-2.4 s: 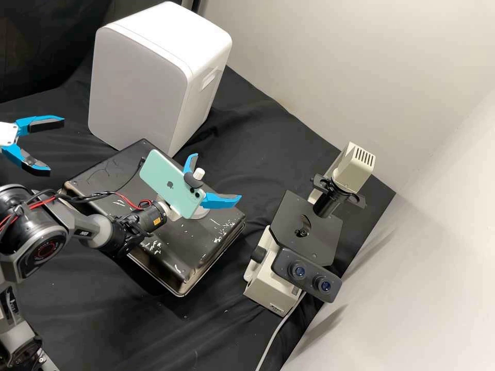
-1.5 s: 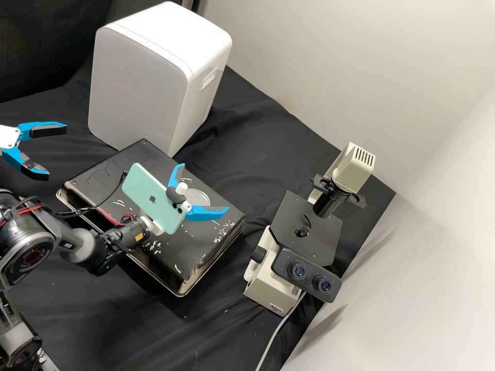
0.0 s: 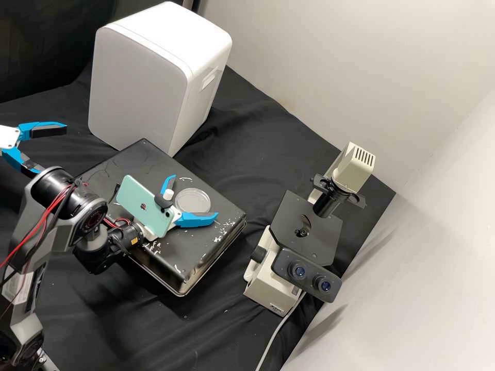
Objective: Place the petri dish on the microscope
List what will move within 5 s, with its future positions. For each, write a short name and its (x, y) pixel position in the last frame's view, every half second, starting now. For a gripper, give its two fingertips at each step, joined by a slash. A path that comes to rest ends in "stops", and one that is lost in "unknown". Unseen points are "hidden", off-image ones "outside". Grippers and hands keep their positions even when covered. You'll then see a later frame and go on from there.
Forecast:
clear round petri dish: (193, 202) (193, 202) (190, 199) (189, 197) (189, 196) (197, 207) (210, 219) (221, 225) (234, 224) (250, 217) (266, 217)
right gripper: (176, 175)/(218, 214) (176, 175)/(218, 214) (176, 175)/(214, 207) (177, 176)/(212, 204) (179, 177)/(211, 202) (190, 187)/(220, 215) (205, 197)/(234, 228) (217, 203)/(243, 237) (231, 201)/(256, 236) (247, 194)/(272, 229) (263, 195)/(287, 229)

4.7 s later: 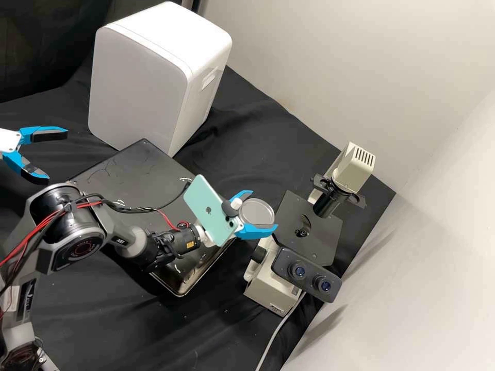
clear round petri dish: (257, 214) (272, 219) (286, 224) (295, 228) (300, 227) stops
right gripper: (253, 192)/(278, 226) (269, 197)/(293, 231) (284, 202)/(307, 237) (294, 205)/(316, 241) (297, 204)/(318, 239) (286, 202)/(312, 242) (274, 200)/(306, 245) (266, 200)/(300, 247) (263, 197)/(299, 245) (263, 189)/(301, 238) (260, 187)/(297, 234)

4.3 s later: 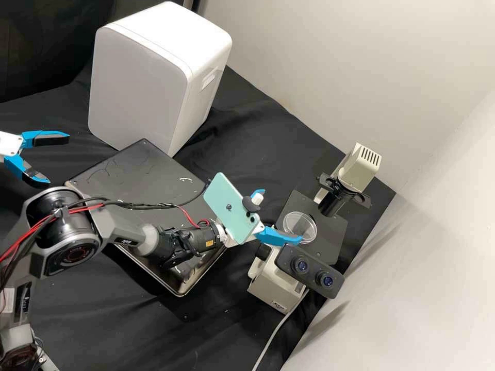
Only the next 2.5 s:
right gripper: (265, 190)/(302, 239) (261, 188)/(299, 235) (258, 186)/(295, 232) (256, 184)/(292, 228) (255, 182)/(292, 225) (254, 181)/(292, 223)

